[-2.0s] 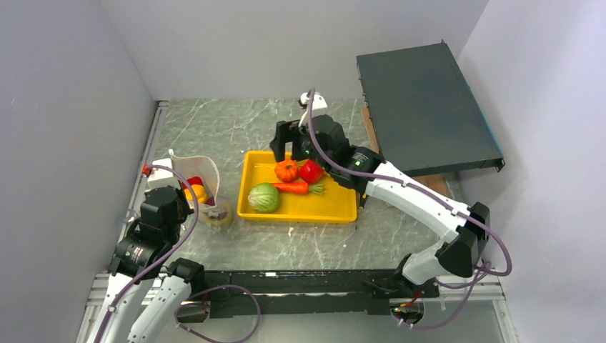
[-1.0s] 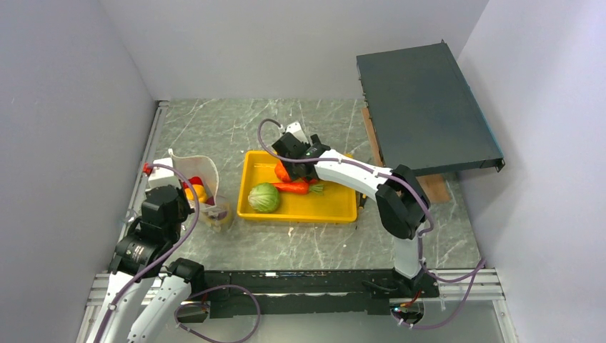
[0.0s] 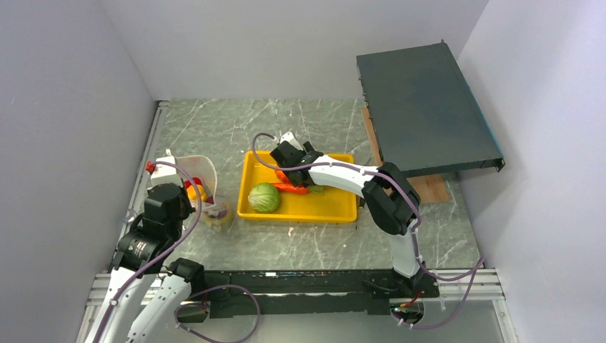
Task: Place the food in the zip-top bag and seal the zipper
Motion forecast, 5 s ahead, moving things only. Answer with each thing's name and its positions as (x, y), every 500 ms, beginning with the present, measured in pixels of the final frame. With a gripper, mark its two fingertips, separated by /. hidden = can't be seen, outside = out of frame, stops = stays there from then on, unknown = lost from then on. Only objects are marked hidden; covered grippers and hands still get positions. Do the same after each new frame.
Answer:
red apple: hidden hidden (260, 159) (210, 166) (199, 177) (203, 186) (204, 189) (203, 191) stops
robot's right gripper: (302, 176)/(319, 165) (299, 166)/(318, 156) (254, 160)/(272, 151) (202, 173)/(216, 161) (198, 186)/(215, 172) (198, 192)/(216, 177) (200, 194)/(220, 177) (201, 189)/(223, 170) (244, 170)/(272, 151) (274, 176)/(300, 163) (278, 176)/(301, 166)

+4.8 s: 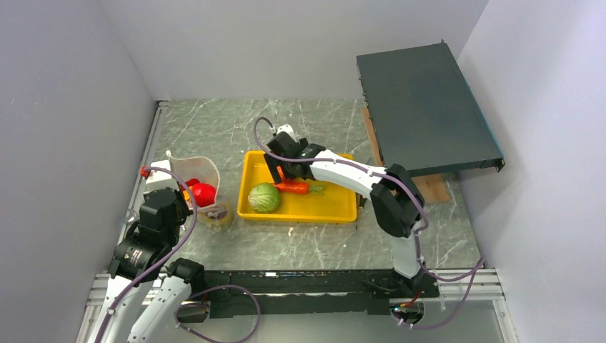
red apple: (203, 194) (203, 194) (203, 194) (203, 194) (202, 196) (202, 200) (202, 201) (200, 200) (213, 207) (214, 202) (214, 195)
small orange pumpkin: (287, 171) hidden hidden (232, 148) (193, 163) (187, 177) (185, 180) (180, 182) (195, 186) stops
purple onion: (217, 213) (217, 213) (217, 213) (217, 213) (217, 213) (217, 213) (217, 213) (213, 215) (225, 221) stops
robot's right gripper: (280, 176)/(304, 166) (278, 176)/(297, 167) (277, 174)/(293, 167) (228, 154)/(247, 144) (184, 172)/(201, 164) (171, 183)/(195, 169) (199, 182)/(221, 170) (212, 184)/(213, 184) (221, 182)/(221, 182) (219, 186)/(227, 180) (263, 159)/(291, 142)

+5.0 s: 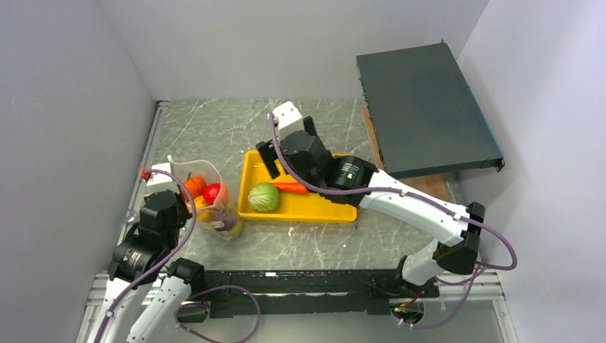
yellow-orange round fruit: hidden hidden hidden hidden (293, 163) (241, 167) (206, 177) (206, 205) stops
robot's right gripper: (270, 155)/(298, 139) (317, 171)/(336, 155) (324, 176)/(341, 159) (329, 175)/(339, 165) (305, 165)/(316, 160) (236, 175)/(245, 169) (201, 175)/(212, 172) (188, 193)/(212, 185) (198, 184)/(222, 172) (272, 166)/(298, 154) (300, 177)/(320, 168)

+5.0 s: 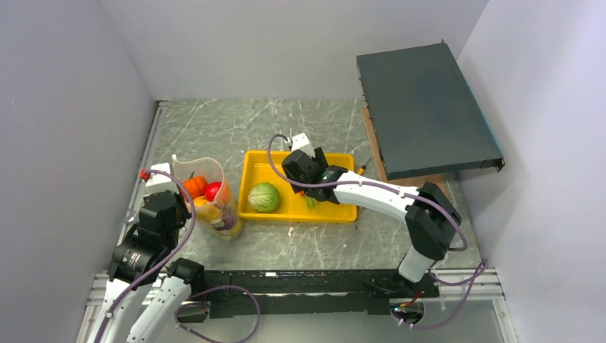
carrot: (302, 187) (302, 187) (302, 185) (293, 173) (243, 132) (181, 146) (185, 177) (194, 185) (203, 191) stops
robot's right gripper: (300, 179)/(320, 170) (300, 192)/(313, 186) (300, 195)/(310, 190) (292, 180)/(302, 175) (241, 150)/(250, 144) (183, 168)/(191, 160) (192, 194)/(200, 185) (202, 199)/(211, 190) (202, 203)/(219, 186) (196, 189)/(205, 181) (196, 185)/(203, 180)

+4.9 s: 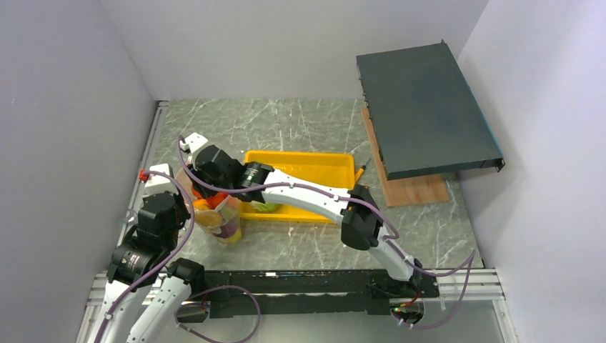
red apple: (220, 197) (220, 197) (220, 197) (221, 197) (222, 197) (229, 207) (241, 237) (252, 251) (255, 245) (257, 242) (263, 237)
yellow-orange round fruit: (208, 216) (208, 216) (208, 216) (208, 216) (208, 216) (209, 221) (214, 235) (227, 233) (235, 224) hidden (241, 228)
carrot: (207, 192) (207, 192) (208, 192) (210, 192) (210, 192) (216, 199) (224, 223) (237, 237) (246, 228) (250, 224) (256, 216)
clear zip-top bag: (212, 202) (212, 202) (212, 202) (212, 202) (212, 202) (216, 207) (228, 227) (243, 236) (249, 231) (254, 229) (261, 227)
purple onion: (226, 228) (226, 228) (226, 228) (226, 228) (226, 228) (223, 237) hidden hidden (232, 243) (233, 245) (242, 248)
robot's left gripper: (178, 196)/(178, 196) (178, 196)/(178, 196) (178, 196)/(178, 196) (178, 196)/(178, 196) (178, 196)/(178, 196) (184, 196)/(184, 196) (216, 196)/(216, 196) (252, 203)/(252, 203) (257, 202)/(259, 203) (237, 192)/(254, 206) (238, 206)/(254, 220)
robot's right gripper: (195, 187)/(202, 181) (200, 188)/(206, 183) (200, 191)/(213, 182) (194, 187)/(216, 171) (217, 172)/(237, 161) (229, 189)/(230, 189) (227, 212)/(227, 212) (237, 231)/(237, 231) (246, 214)/(246, 214) (248, 213)/(248, 213) (252, 199)/(252, 199)

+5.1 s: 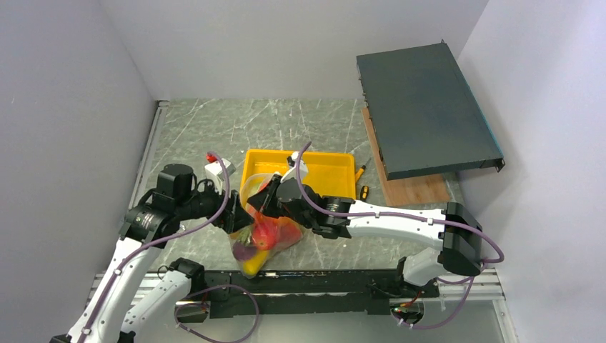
red apple: (265, 236) (266, 235) (270, 235) (272, 235) (273, 237) (273, 238) (259, 231) (276, 241) (280, 241) stops
small orange pumpkin: hidden (275, 218) (276, 214) (276, 213) (276, 214) (276, 215) (279, 212) (293, 219) (297, 220) (303, 221) (305, 225)
yellow-orange round fruit: (241, 228) (237, 225) (239, 224) (240, 225) (241, 228) (241, 228) (236, 208) (250, 216) (253, 219) (250, 212) (248, 212)
carrot: (258, 214) (254, 214) (258, 211) (259, 211) (259, 213) (259, 214) (259, 203) (272, 216) (271, 218) (276, 218) (279, 221)
clear zip-top bag: (263, 226) (262, 227) (264, 224) (264, 224) (264, 224) (264, 225) (259, 213) (273, 220) (277, 222) (283, 221) (285, 223)
purple onion: (244, 249) (244, 248) (248, 249) (250, 251) (250, 252) (250, 253) (236, 232) (253, 241) hidden hidden hidden
robot's left gripper: (239, 207)/(254, 220) (244, 208)/(244, 208) (244, 202)/(244, 202) (245, 206)/(245, 206) (245, 208)/(245, 208) (245, 210)/(245, 210) (224, 197)/(227, 200) (221, 172)/(243, 194) (268, 162)/(282, 190) (286, 175)/(294, 197) (285, 180)/(293, 211)
robot's right gripper: (250, 198)/(250, 198) (247, 198)/(259, 199) (288, 184)/(311, 172) (283, 187)/(296, 170) (273, 185)/(277, 170) (269, 180)/(269, 176) (286, 174)/(286, 173) (282, 189)/(282, 188) (289, 191)/(290, 190) (294, 192)/(294, 191) (295, 201)/(295, 200)

